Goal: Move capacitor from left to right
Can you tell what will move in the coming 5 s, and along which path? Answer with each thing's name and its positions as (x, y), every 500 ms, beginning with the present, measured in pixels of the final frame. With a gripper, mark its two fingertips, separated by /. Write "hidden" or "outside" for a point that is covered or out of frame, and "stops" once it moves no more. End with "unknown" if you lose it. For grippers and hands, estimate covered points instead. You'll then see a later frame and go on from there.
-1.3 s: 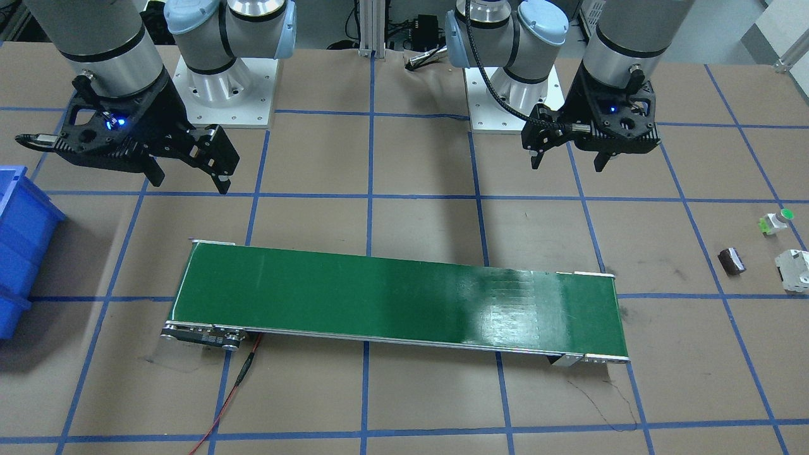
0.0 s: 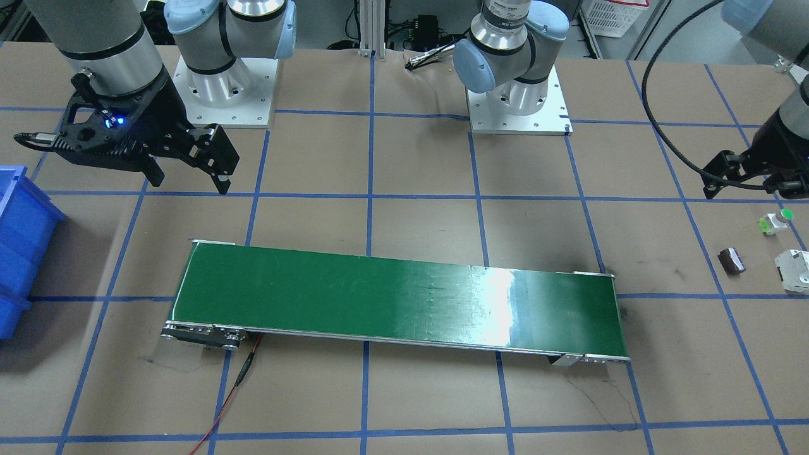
small dark cylindrical capacitor: (732, 260) (732, 260) (732, 260) (732, 260) (732, 260) (732, 260) (709, 270) (682, 281) (653, 294) (620, 309) (611, 310)
robot's left gripper: (763, 189)/(708, 195) (792, 223)/(745, 224) (774, 241)/(733, 240) (750, 249)/(715, 249) (744, 250)/(711, 253) (732, 252)/(719, 253) (752, 243)/(736, 244) (705, 268)/(687, 264) (640, 295)/(623, 288) (623, 302)/(607, 297) (609, 303)/(593, 298)

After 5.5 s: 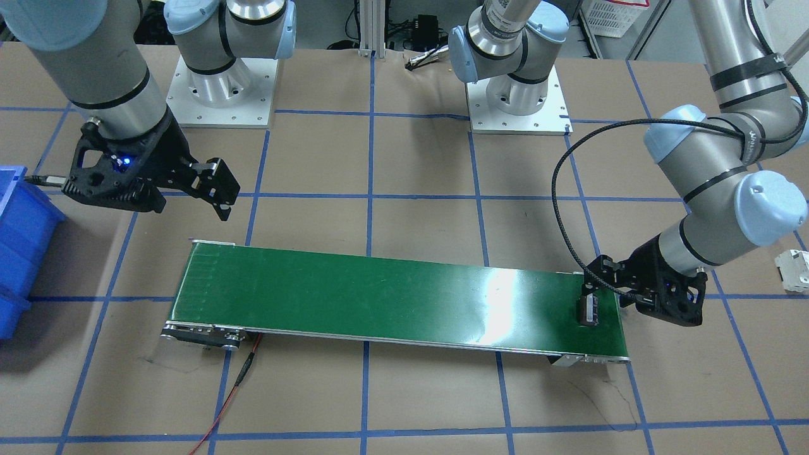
small dark cylindrical capacitor: (588, 308) (568, 307) (547, 305) (523, 303) (500, 301) (477, 300) (454, 298) (431, 296) (408, 294) (390, 293) (372, 291)
robot's left gripper: (613, 301)/(587, 293) (638, 263)/(586, 253) (632, 208)/(573, 202) (626, 188)/(569, 186) stops
robot's right gripper: (224, 213)/(165, 205) (237, 251)/(183, 243) (252, 268)/(201, 265) (270, 262)/(222, 265) (272, 263)/(224, 266) (271, 264)/(222, 266) (271, 265)/(223, 267) (273, 267)/(225, 267) (282, 274)/(234, 272) (287, 275)/(240, 273) (291, 281)/(244, 277)

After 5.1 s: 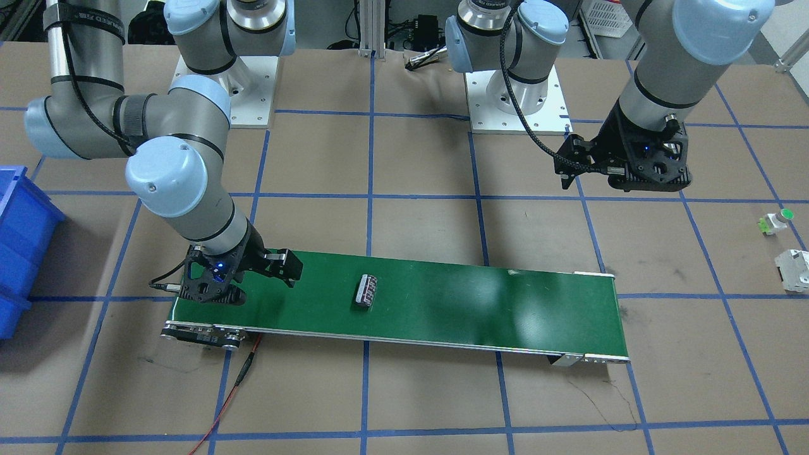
small dark cylindrical capacitor: (367, 291) (332, 288) (309, 287) (291, 287) (279, 287) hidden hidden hidden hidden hidden hidden
robot's right gripper: (294, 281)/(247, 277) (309, 282)/(263, 276) (313, 282)/(269, 275) (304, 284)/(262, 279) (280, 279)/(263, 278) (207, 277)/(187, 276) (31, 237)/(7, 239) outside outside outside (48, 174)/outside

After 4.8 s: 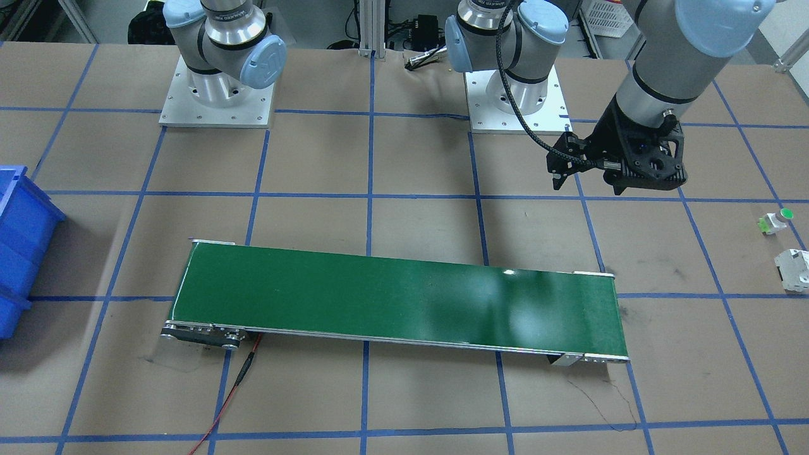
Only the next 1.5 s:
robot's left gripper: (613, 191)/(558, 187) (606, 192)/(551, 187) (590, 193)/(535, 186) (593, 191)/(537, 184)
robot's right gripper: outside (151, 163)/(81, 166) (233, 152)/(168, 152) (235, 150)/(170, 149)

